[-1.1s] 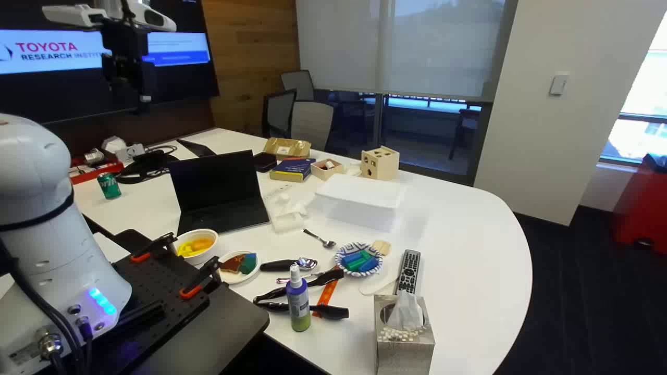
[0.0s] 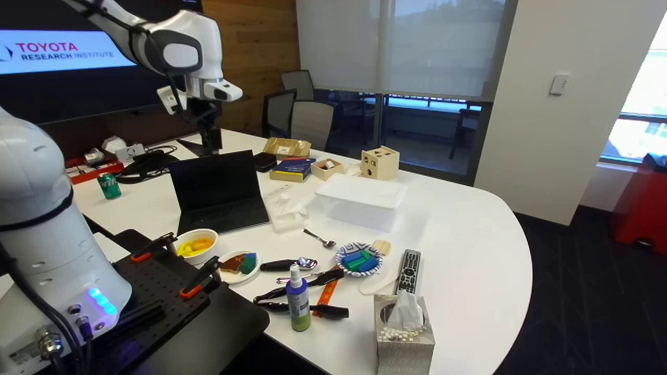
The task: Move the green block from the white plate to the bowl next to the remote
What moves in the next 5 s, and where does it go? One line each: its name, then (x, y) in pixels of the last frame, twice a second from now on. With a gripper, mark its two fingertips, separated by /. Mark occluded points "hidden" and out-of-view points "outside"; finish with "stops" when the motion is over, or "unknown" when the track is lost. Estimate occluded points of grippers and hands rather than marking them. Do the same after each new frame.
green block: (248, 265) (248, 265) (248, 265) (248, 265) (248, 264) (248, 262) (252, 258) (283, 230) (326, 217) (344, 229) (352, 248)
gripper: (216, 160)/(207, 147) (232, 212)/(233, 196) (235, 242)/(242, 225) (239, 259)/(249, 241) (238, 270)/(250, 252) (246, 271)/(252, 262) (249, 264)/(254, 255) (281, 236)/(284, 226) (334, 219)/(332, 209) (349, 234)/(345, 224) (360, 248)/(354, 238)

